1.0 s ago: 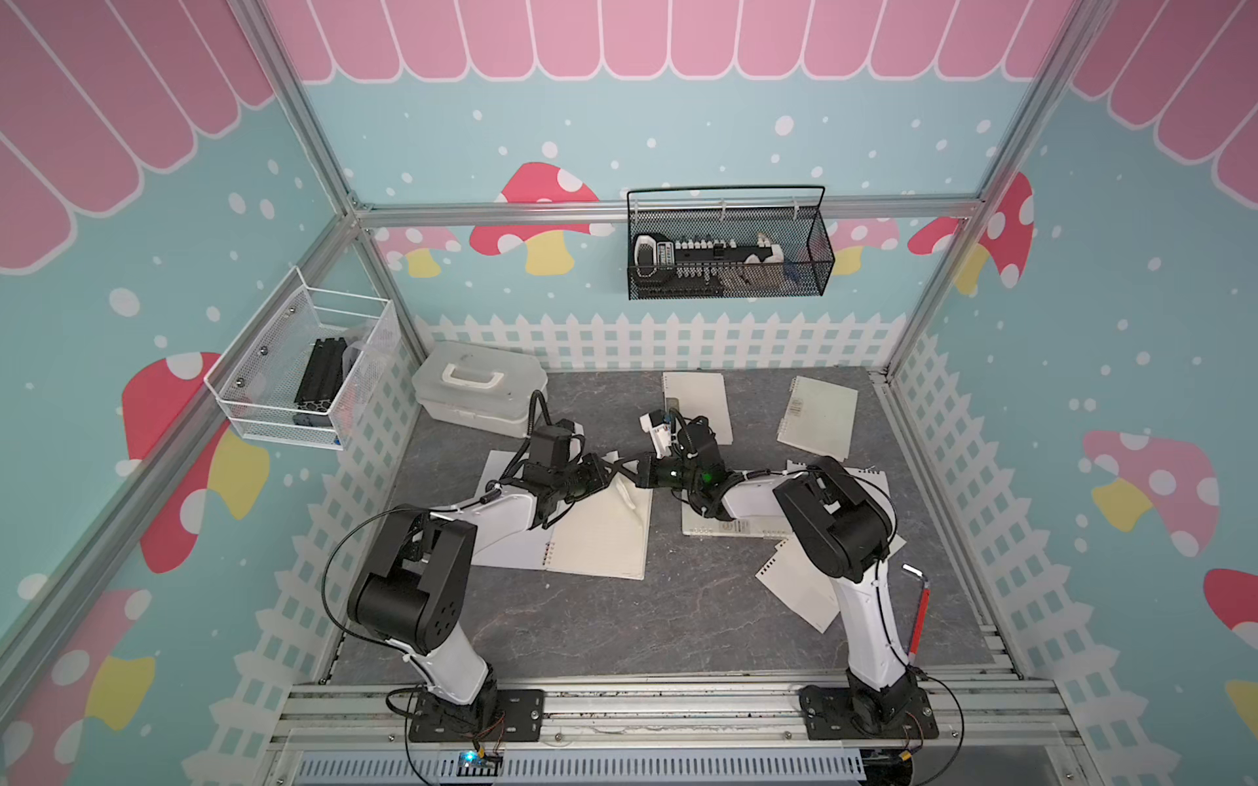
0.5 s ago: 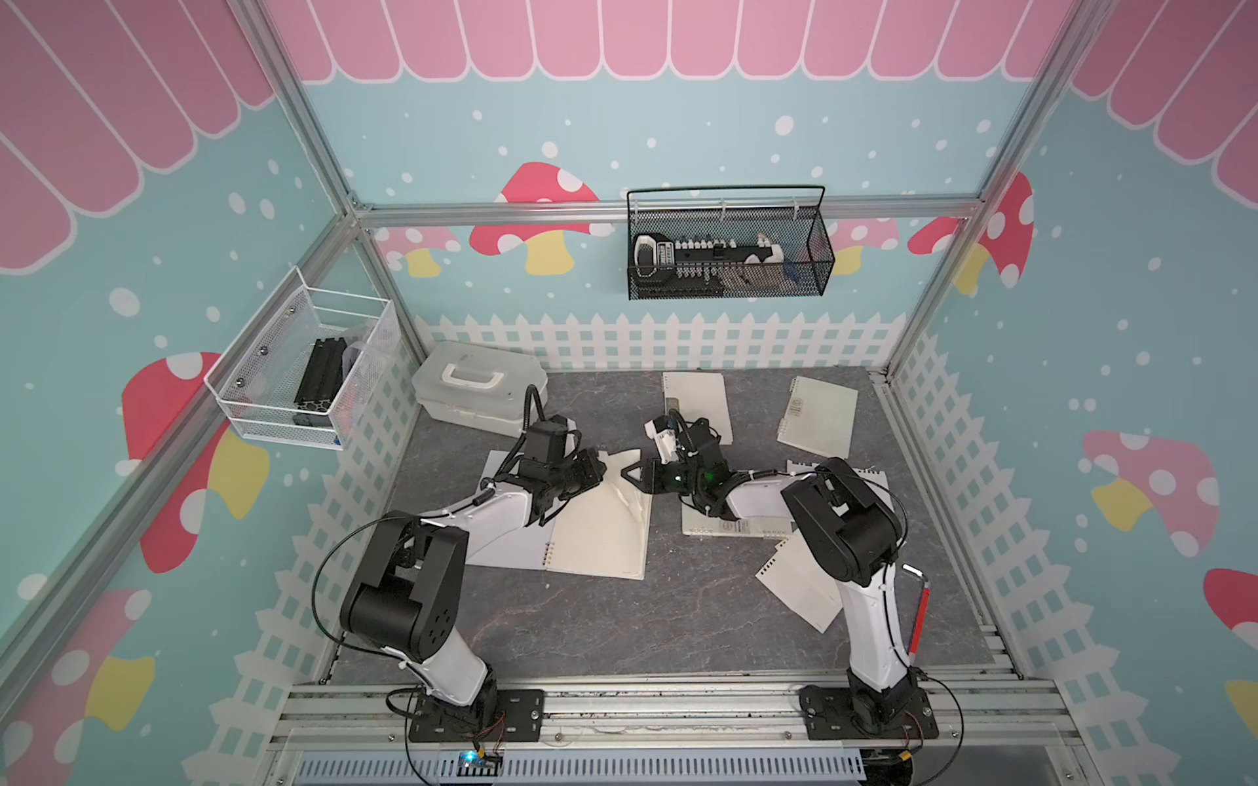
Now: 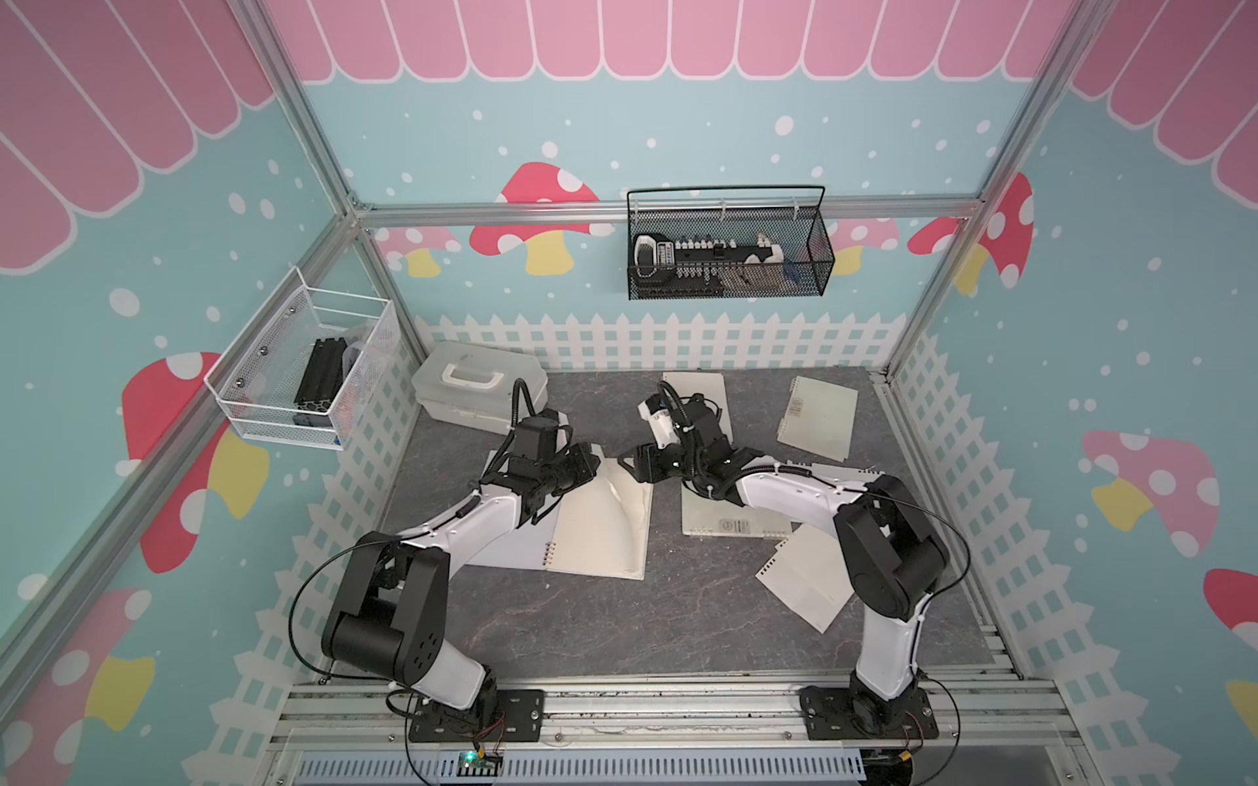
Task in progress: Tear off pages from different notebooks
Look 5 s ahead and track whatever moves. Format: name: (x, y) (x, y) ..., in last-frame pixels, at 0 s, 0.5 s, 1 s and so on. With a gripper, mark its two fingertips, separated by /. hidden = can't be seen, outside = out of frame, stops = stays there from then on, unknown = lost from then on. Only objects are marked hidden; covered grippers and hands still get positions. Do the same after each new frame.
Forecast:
spiral notebook with translucent cover: (556, 513) (556, 513) (554, 513) (556, 512) (567, 508) (594, 497) (598, 492) (600, 489) (600, 486) (600, 479) (607, 470)
cream notebook page: (601, 517) (601, 514) (593, 517) (594, 514) (607, 503) (621, 485) (627, 478) (629, 476) (629, 475) (627, 474) (715, 482)
robot's left gripper: (598, 460)/(599, 460) (592, 458)/(602, 452) (547, 486)/(563, 472) (544, 481)/(559, 467) (517, 486)/(533, 468) (467, 517)/(483, 487) (500, 509)/(517, 474) (514, 538)/(534, 497) (558, 531)/(568, 500) (554, 507)/(556, 501) (561, 482)/(562, 482)
robot's right gripper: (619, 460)/(640, 454) (601, 481)/(616, 476) (610, 487)/(613, 486) (587, 490)/(588, 490) (598, 474)/(599, 473) (613, 446)/(614, 445) (621, 441)/(622, 440) (625, 437)/(626, 436) (624, 436)/(625, 435) (619, 432)/(620, 431) (745, 440)/(747, 440)

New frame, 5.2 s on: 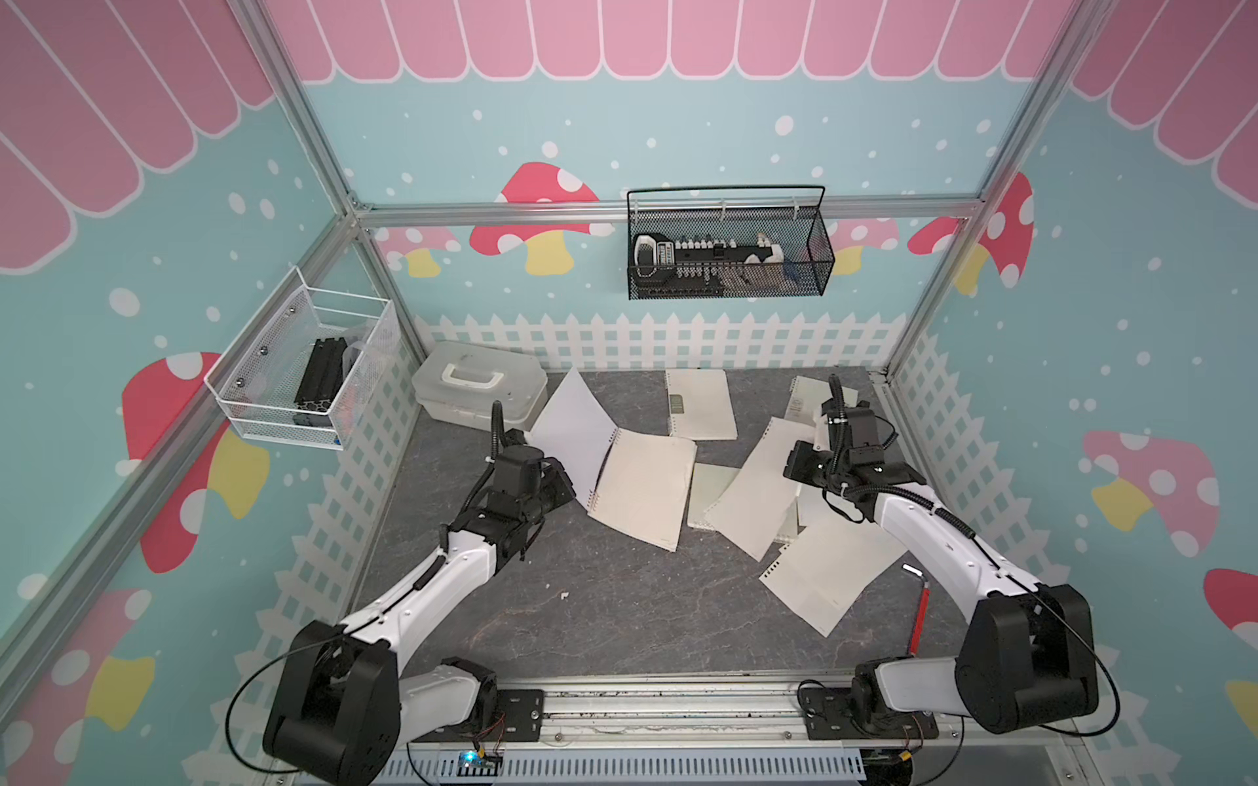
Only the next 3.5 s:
spiral notebook with translucent cover: (611, 466) (578, 488) (616, 476) stops
cream notebook page: (763, 487) (784, 504) (838, 548) (851, 556) stops
robot's left gripper: (563, 475)/(564, 474) (561, 478)/(562, 478) (600, 496)/(610, 498) (626, 498)/(656, 505) (587, 467)/(629, 464) (560, 471)/(606, 462) (462, 498)/(509, 483) (484, 473)/(531, 468)
robot's right gripper: (787, 459)/(788, 459) (798, 460)/(799, 461) (888, 511)/(895, 514) (913, 516)/(951, 533) (850, 481)/(898, 500) (845, 473)/(897, 490) (816, 489)/(865, 493) (820, 481)/(871, 485)

